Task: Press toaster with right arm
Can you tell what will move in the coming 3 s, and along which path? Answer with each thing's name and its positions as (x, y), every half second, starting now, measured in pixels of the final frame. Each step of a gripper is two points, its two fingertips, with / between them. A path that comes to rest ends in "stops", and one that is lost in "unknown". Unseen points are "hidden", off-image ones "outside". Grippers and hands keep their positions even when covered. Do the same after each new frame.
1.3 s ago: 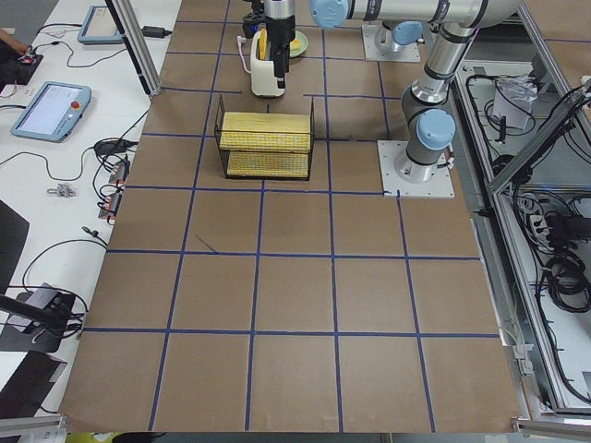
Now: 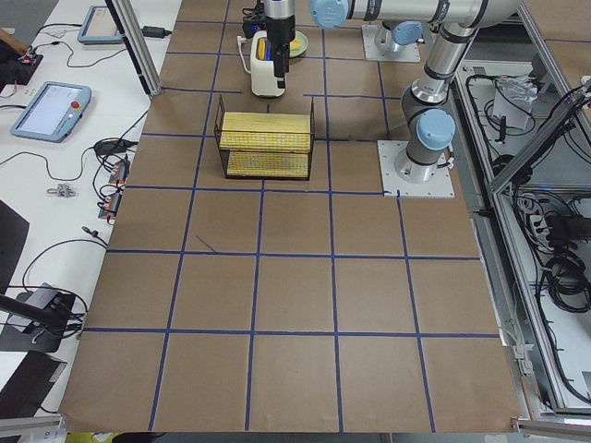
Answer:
left gripper: (269, 52)/(272, 52) (269, 51)/(272, 51) (269, 47)/(272, 47) (269, 41)/(272, 41) stops

